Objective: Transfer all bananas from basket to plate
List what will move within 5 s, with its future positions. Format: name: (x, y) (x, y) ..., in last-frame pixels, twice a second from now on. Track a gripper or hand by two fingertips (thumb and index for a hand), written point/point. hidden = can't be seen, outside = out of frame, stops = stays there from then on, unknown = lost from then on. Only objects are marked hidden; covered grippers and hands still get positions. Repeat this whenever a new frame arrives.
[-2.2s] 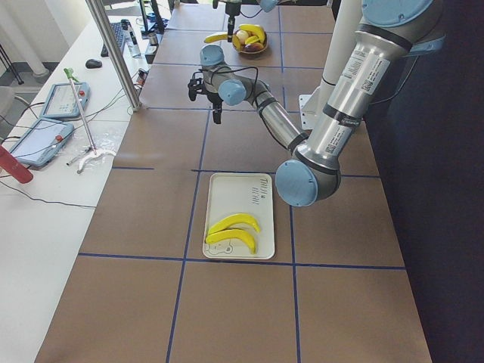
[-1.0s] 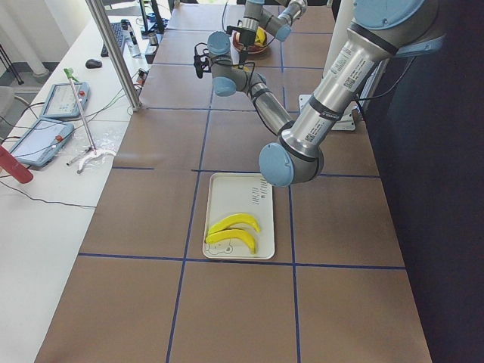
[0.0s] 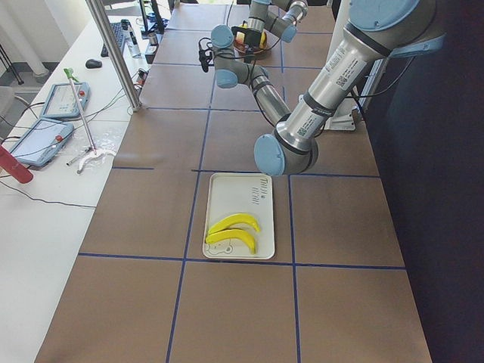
darker yellow banana: hidden hidden hidden hidden hidden hidden (207, 141) (218, 177) (224, 194) (226, 201) (229, 208)
robot's left gripper: (229, 81)/(225, 62) (232, 81)/(228, 66) (231, 77)/(230, 70) (231, 76)/(229, 70) (225, 80)/(224, 73) (208, 106)/(206, 99) (199, 137)/(195, 131) (209, 185)/(205, 179) (216, 211)/(213, 205) (217, 215)/(211, 201) (214, 197)/(207, 178)
robot's right gripper: (244, 76)/(244, 76) (243, 75)/(244, 76) (243, 75)/(243, 76) (242, 72)/(243, 74) (239, 69)/(240, 71) (232, 65)/(236, 63) (229, 60)/(234, 55) (226, 52)/(229, 45) (226, 49)/(228, 42) (226, 49)/(228, 41) (224, 45)/(226, 38)

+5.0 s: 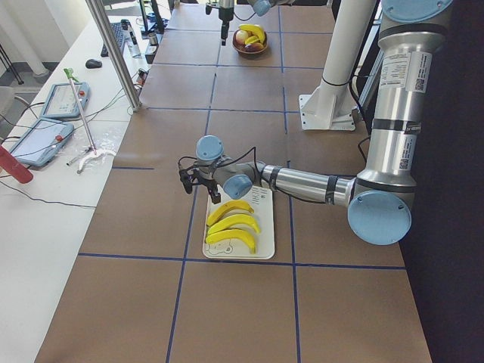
robot's left gripper: (213, 196)/(207, 176) (213, 168)/(212, 147) (210, 153)/(212, 133) stops
robot's right gripper: (224, 44)/(226, 37) (233, 31)/(232, 23) (251, 24)/(250, 16) (253, 23)/(256, 17) (252, 23)/(257, 19) (256, 30)/(260, 25) (259, 33)/(264, 27) stops

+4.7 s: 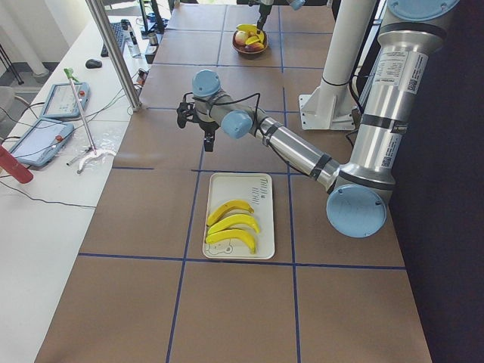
bright yellow banana: (252, 30) (250, 23) (240, 33) (229, 46) (222, 58) (224, 66) (226, 74) stops
robot's left gripper: (211, 150)/(213, 130) (211, 149)/(213, 129) (208, 142)/(210, 122) (209, 118)/(210, 98) (205, 99)/(205, 80) (208, 88)/(204, 69) (213, 81)/(208, 62) (217, 78)/(212, 60) (220, 79)/(215, 61) (220, 77)/(216, 65) (219, 76)/(217, 67)
robot's right gripper: (259, 33)/(261, 31) (260, 29)/(262, 26) (249, 27)/(251, 24) (232, 45)/(234, 42) (228, 62)/(230, 60) (230, 72)/(232, 71) (234, 78)/(236, 76) stops

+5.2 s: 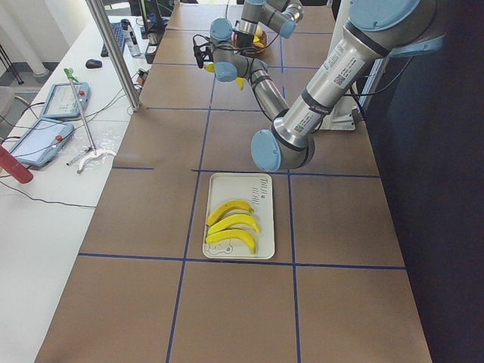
bright yellow banana: (226, 73) (221, 86) (216, 98) (220, 122) (226, 150) (235, 183) (233, 189) (231, 194) stops
hand on the left: outside outside outside outside (13, 6)/(12, 10) (10, 16)/(9, 21) (9, 26)/(8, 30) (7, 35)/(6, 39) outside outside outside
hand on the right: outside outside outside outside (81, 11)/(84, 14) (70, 8)/(74, 11) outside outside outside outside outside
robot's left gripper: (219, 75)/(217, 67) (216, 78)/(214, 70) (207, 98)/(204, 90) (212, 129)/(207, 122) (222, 170)/(218, 163) (226, 195)/(222, 188) (223, 198)/(219, 191) (216, 201)/(209, 185) (200, 207)/(200, 186) (192, 232)/(202, 208) (210, 254)/(218, 228)
robot's right gripper: (234, 77)/(237, 76) (229, 71)/(234, 68) (220, 61)/(226, 58) (215, 52)/(221, 45) (213, 35)/(216, 28) (214, 28)/(216, 21) (214, 27)/(216, 20) (215, 26)/(216, 19) (221, 16)/(221, 9) (238, 2)/outside outside

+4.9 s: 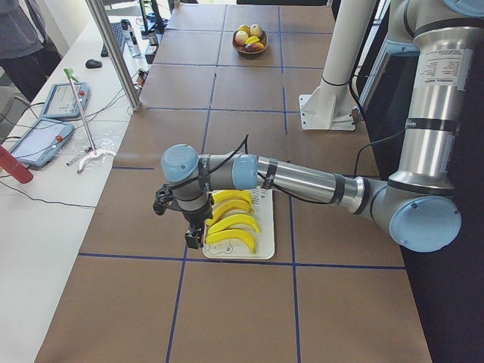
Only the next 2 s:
robot's left gripper: (205, 249)/(214, 223) (217, 262)/(223, 235) (219, 265)/(225, 238) (214, 261)/(221, 234) (213, 258)/(221, 232)

